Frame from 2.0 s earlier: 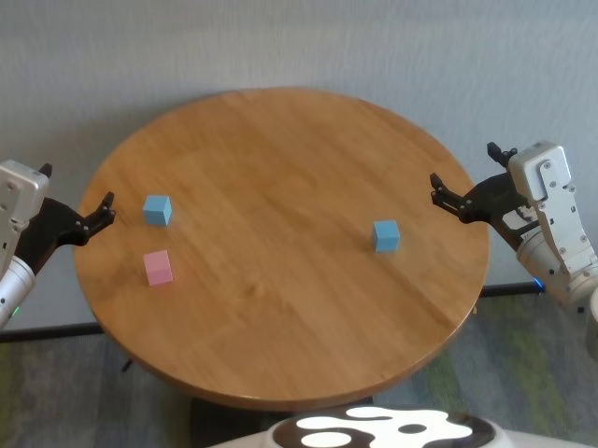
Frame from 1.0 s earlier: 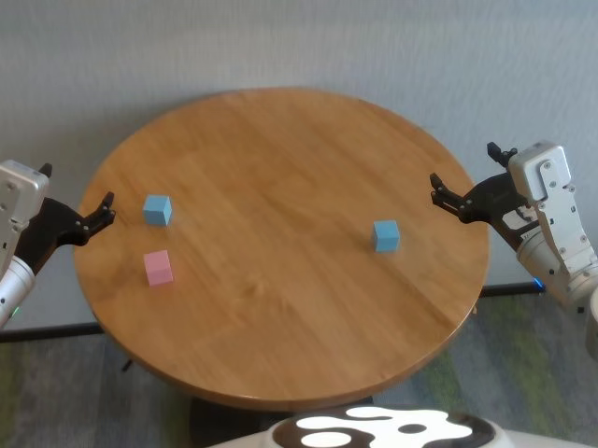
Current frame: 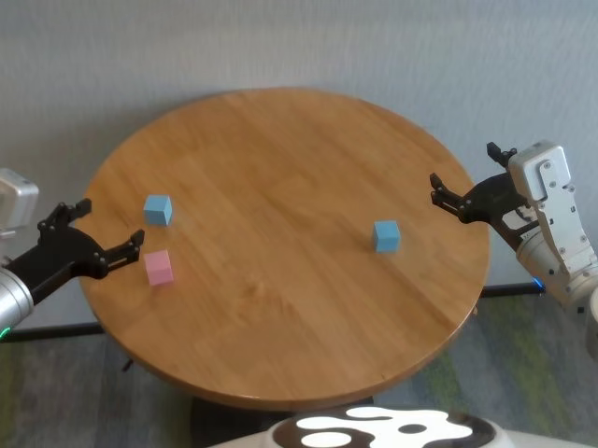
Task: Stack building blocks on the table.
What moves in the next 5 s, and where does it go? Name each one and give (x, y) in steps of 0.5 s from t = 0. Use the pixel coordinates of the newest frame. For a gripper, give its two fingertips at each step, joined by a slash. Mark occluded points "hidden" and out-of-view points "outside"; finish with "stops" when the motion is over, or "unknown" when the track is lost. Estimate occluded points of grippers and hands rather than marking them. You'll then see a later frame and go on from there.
left gripper: (89, 203)/(142, 232) (128, 231)/(169, 269) (130, 231)/(169, 272) (144, 231)/(178, 275) (148, 236)/(179, 280) (149, 242)/(178, 285) (149, 245)/(176, 288) (145, 242)/(174, 281) (141, 242)/(171, 279) (142, 244)/(171, 280) (146, 247)/(169, 277)

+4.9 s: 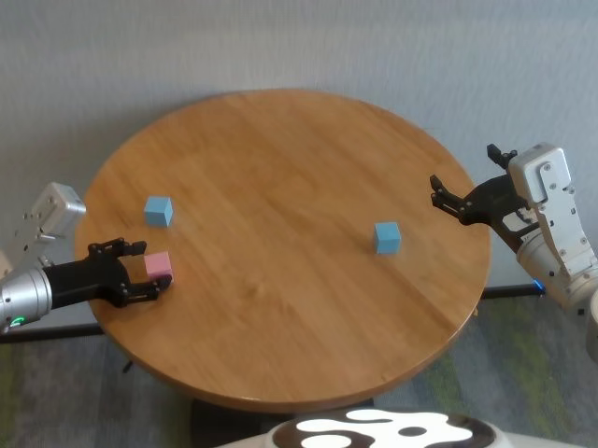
pink cube block: (159, 268) (156, 264) (159, 263) (174, 255) (208, 252) (239, 253) (259, 260) (271, 269) (271, 275) (280, 281) (279, 282)
left gripper: (145, 246)/(170, 278) (149, 251)/(166, 273) (151, 252)/(166, 273) (166, 243)/(182, 266) (201, 238)/(214, 261) (233, 238)/(244, 263) (254, 246)/(263, 270) (267, 254)/(277, 279) (266, 260)/(277, 284) (276, 266)/(285, 290) (270, 255)/(284, 286)

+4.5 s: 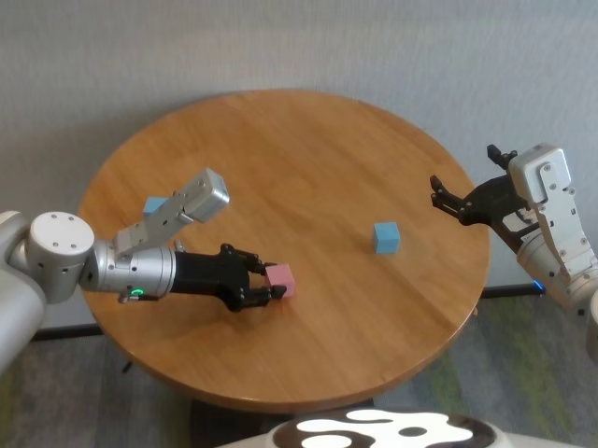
left gripper: (276, 266)/(285, 290) (270, 255)/(284, 286) (264, 244)/(282, 282) (259, 233)/(281, 277) (231, 193)/(263, 235) (198, 153)/(238, 192) (168, 125)/(215, 162) (147, 109)/(199, 144) stops
right gripper: (434, 177)/(491, 147) (434, 177)/(491, 147) (434, 177)/(491, 147) (434, 177)/(491, 147) (434, 177)/(491, 147) (434, 177)/(491, 147) (434, 177)/(491, 147) (434, 177)/(491, 147) (434, 177)/(491, 147) (428, 194)/(484, 167) (415, 227)/(469, 206)

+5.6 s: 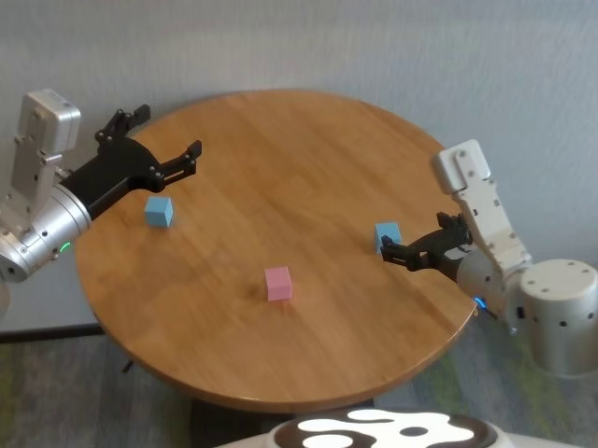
right gripper: (385, 238)/(440, 215) (366, 235)/(421, 215) (359, 228)/(414, 212) (358, 233)/(413, 219) (360, 237)/(415, 223) (360, 237)/(415, 224) (359, 237)/(414, 224) (362, 236)/(410, 226) (371, 234)/(401, 227) (373, 233)/(399, 227) (368, 232)/(394, 225)

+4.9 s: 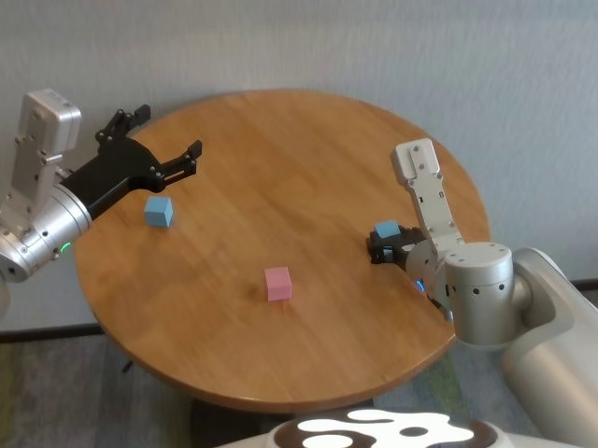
blue cube block: (387, 236) (364, 228) (342, 231) (320, 241) (305, 261) (291, 273) (286, 273) (283, 270) stops
right gripper: (373, 233)/(399, 227) (350, 228)/(374, 216) (327, 234)/(348, 217) (305, 246)/(326, 226) (290, 266)/(310, 246) (276, 279)/(297, 259) (272, 277)/(292, 259) (269, 274)/(290, 256) stops

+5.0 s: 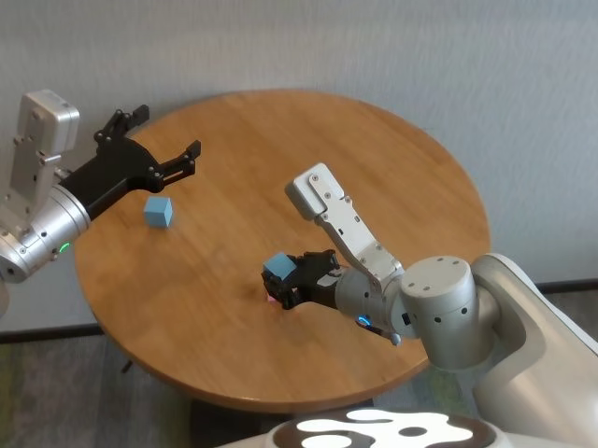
right gripper: (265, 274)/(287, 257) (265, 273)/(286, 256) (264, 271)/(285, 254) (262, 271)/(287, 252) (260, 271)/(290, 250) (258, 272)/(292, 247) (255, 264)/(298, 236) (257, 248)/(307, 218) (274, 204)/(328, 174) (294, 164)/(354, 133) (311, 139)/(374, 110)

